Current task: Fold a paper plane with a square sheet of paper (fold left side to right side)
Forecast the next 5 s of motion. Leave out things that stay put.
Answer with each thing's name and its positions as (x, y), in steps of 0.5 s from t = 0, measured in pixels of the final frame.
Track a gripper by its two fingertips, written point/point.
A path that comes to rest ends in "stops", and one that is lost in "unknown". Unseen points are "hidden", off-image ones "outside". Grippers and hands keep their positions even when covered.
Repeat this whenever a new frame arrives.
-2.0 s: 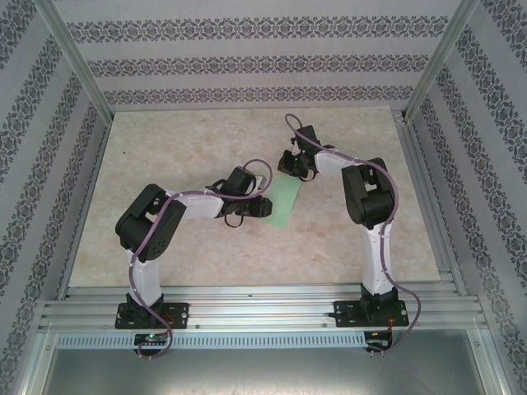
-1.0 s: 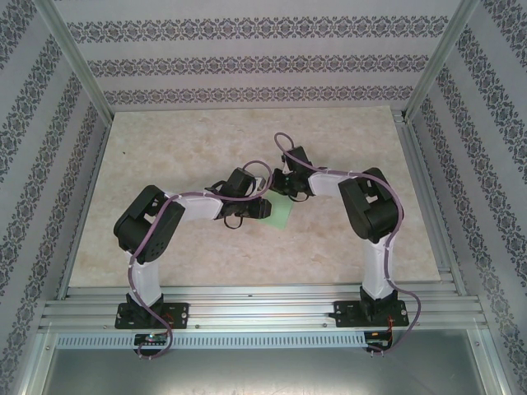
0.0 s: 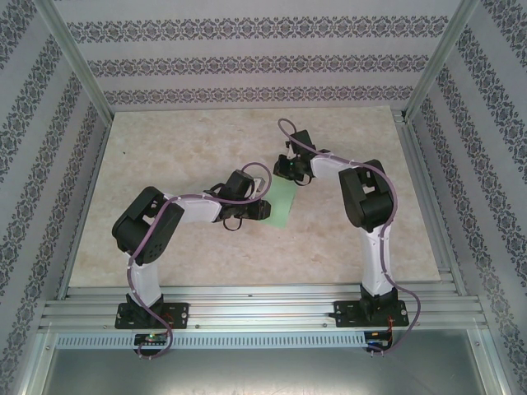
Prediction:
robot's left gripper: (260, 213)/(268, 213) (260, 212)/(268, 213) (260, 213)/(267, 214) (256, 221)/(264, 222) (249, 239)/(258, 241) (247, 221)/(258, 221) (252, 223)/(261, 222) stops
robot's right gripper: (276, 172)/(278, 173) (280, 178)/(282, 178) (277, 184)/(281, 185) (273, 190)/(277, 191) (273, 188)/(279, 189) (288, 195)/(296, 199) (280, 225)/(288, 230) (277, 229)/(283, 234) stops

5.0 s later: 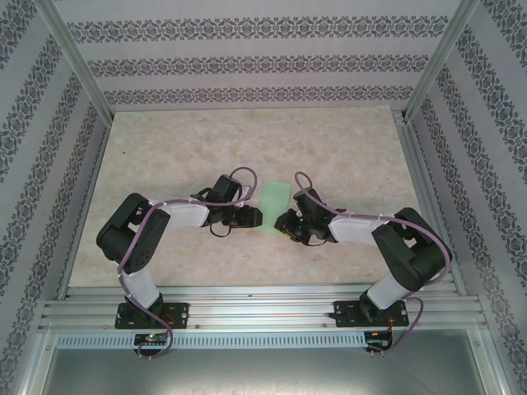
robot's left gripper: (253, 223)/(262, 222) (253, 223)/(261, 222) (252, 222)/(261, 221) (251, 222)/(260, 222) (251, 222)/(260, 222) (251, 222)/(260, 222) (251, 222)/(260, 222) (251, 222)/(260, 222) (250, 216)/(259, 218) (262, 223)/(274, 232) (271, 219)/(283, 231)
robot's right gripper: (276, 228)/(281, 232) (279, 223)/(284, 228) (277, 217)/(282, 222) (277, 225)/(284, 229) (276, 229)/(283, 233) (276, 229)/(281, 233) (275, 227)/(280, 231) (275, 221)/(281, 225) (275, 208)/(279, 213) (275, 199)/(280, 203) (275, 200)/(280, 204)

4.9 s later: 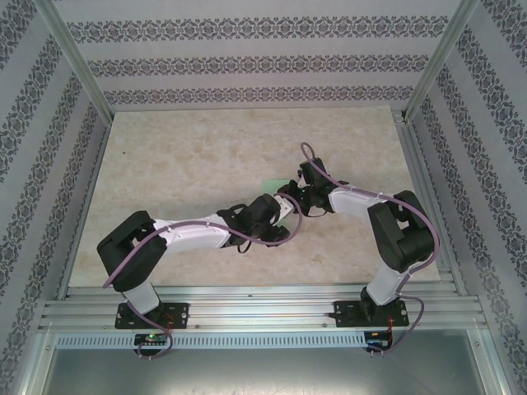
robot's left gripper: (272, 220)/(284, 232) (273, 225)/(277, 229) (277, 228)/(278, 228) (272, 224)/(272, 224) (267, 218)/(267, 218) (263, 215)/(264, 215) (263, 210)/(263, 210) stops
robot's right gripper: (275, 200)/(280, 204) (275, 200)/(280, 205) (276, 200)/(282, 205) (288, 206)/(296, 211) (282, 227)/(284, 228) (280, 233)/(282, 234) (280, 232)/(281, 233) (280, 233)/(281, 234) (280, 233)/(281, 234) (280, 232)/(281, 233) (280, 226)/(284, 228)

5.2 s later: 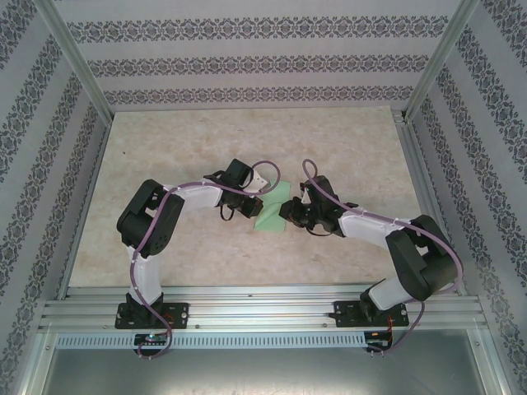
robot's right gripper: (279, 214)/(282, 217) (270, 206)/(272, 208) (269, 207)/(272, 210) (271, 210)/(273, 212) (272, 208)/(274, 210) (267, 205)/(269, 207) (266, 206)/(268, 208) (265, 205)/(268, 207) (266, 207)/(269, 209) stops

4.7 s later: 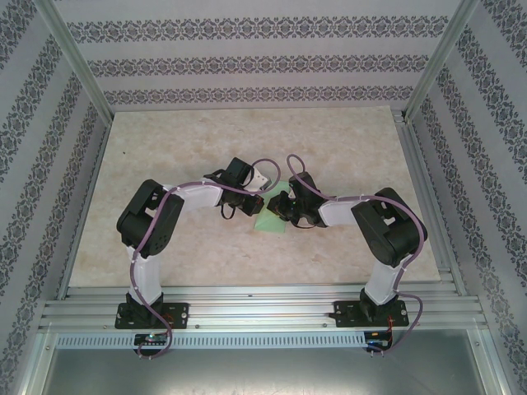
robot's left gripper: (260, 207)/(261, 208) (261, 208)/(261, 209) (261, 208)/(261, 208) (261, 208)/(261, 208) (260, 207)/(261, 208) (251, 197)/(256, 199) (264, 215)/(268, 216) (263, 221)/(266, 222) (260, 226)/(262, 226) stops

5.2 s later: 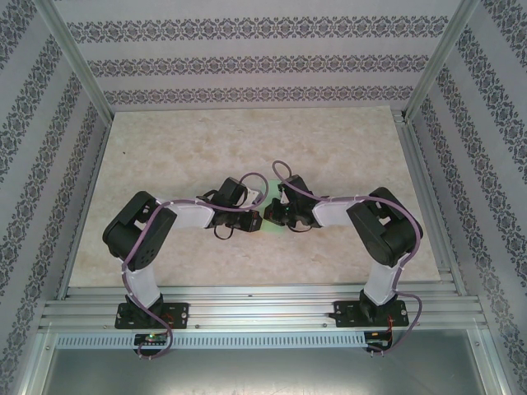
robot's left gripper: (259, 226)/(260, 226) (259, 226)/(260, 226) (259, 226)/(260, 226) (258, 226)/(259, 227) (246, 235)/(248, 235) (258, 221)/(260, 222) (258, 227)/(259, 227) (258, 227)/(259, 228) (258, 226)/(259, 226) (258, 225)/(261, 226) (250, 207)/(259, 209)
robot's right gripper: (265, 217)/(266, 217) (280, 206)/(281, 206) (286, 197)/(287, 197) (271, 213)/(272, 214) (270, 213)/(272, 213) (270, 213)/(271, 213) (271, 210)/(272, 211) (262, 219)/(263, 219) (273, 211)/(274, 212) (291, 200)/(293, 201) (297, 202)/(304, 206)

